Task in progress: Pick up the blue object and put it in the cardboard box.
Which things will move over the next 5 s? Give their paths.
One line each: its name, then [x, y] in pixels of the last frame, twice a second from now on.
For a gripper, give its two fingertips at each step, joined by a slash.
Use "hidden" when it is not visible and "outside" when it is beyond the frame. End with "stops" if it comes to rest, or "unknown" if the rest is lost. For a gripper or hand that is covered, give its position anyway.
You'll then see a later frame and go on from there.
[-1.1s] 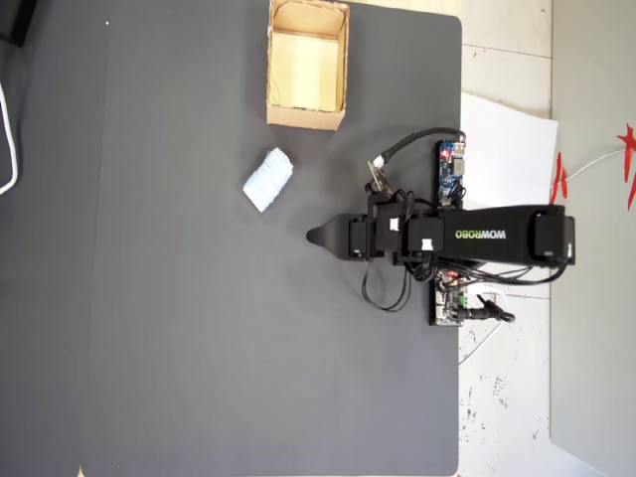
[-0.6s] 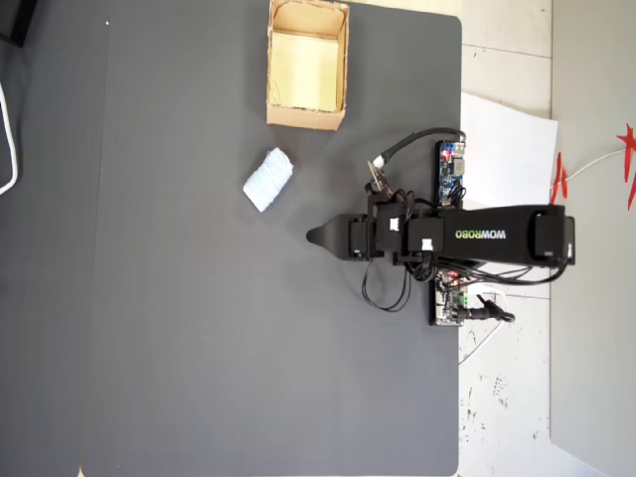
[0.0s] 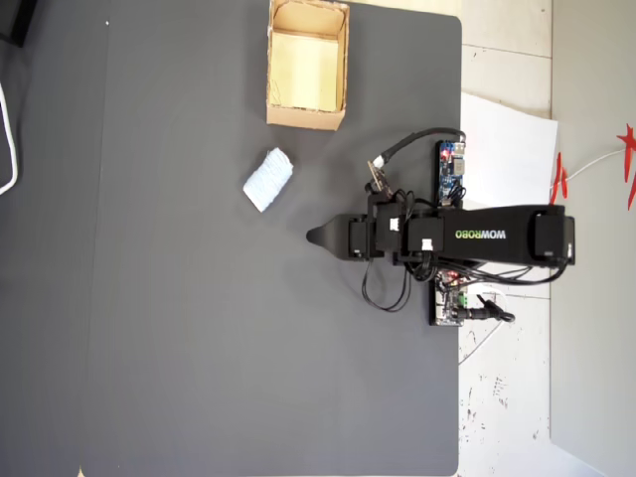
light blue yarn spool: [268, 180] [268, 180] [268, 180] [268, 180] [268, 180] [268, 180] [268, 180] [268, 179] [266, 178] [264, 177] [260, 170]
gripper: [315, 238]/[305, 232] [315, 238]/[305, 232] [315, 238]/[305, 232] [315, 239]/[305, 232] [310, 233]/[302, 227] [307, 219]/[301, 218] [295, 220]/[289, 219] [270, 196]/[254, 196] [265, 175]/[244, 171] [248, 169]/[234, 166] [236, 163]/[226, 158]

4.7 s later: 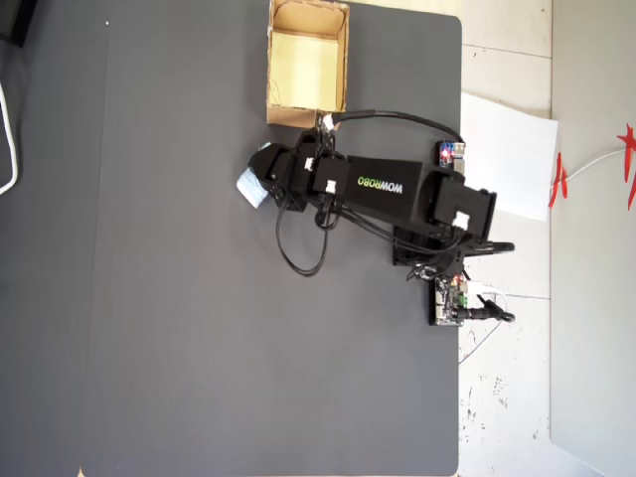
light blue yarn spool: [261, 175] [258, 166] [276, 115] [308, 58] [315, 48] stops
gripper: [241, 165]/[229, 163] [234, 156]/[226, 151] [261, 98]/[258, 90] [306, 55]/[298, 38] [274, 92]/[271, 75] [273, 208]/[272, 200] [299, 238]/[296, 233] [312, 242]/[303, 238] stops

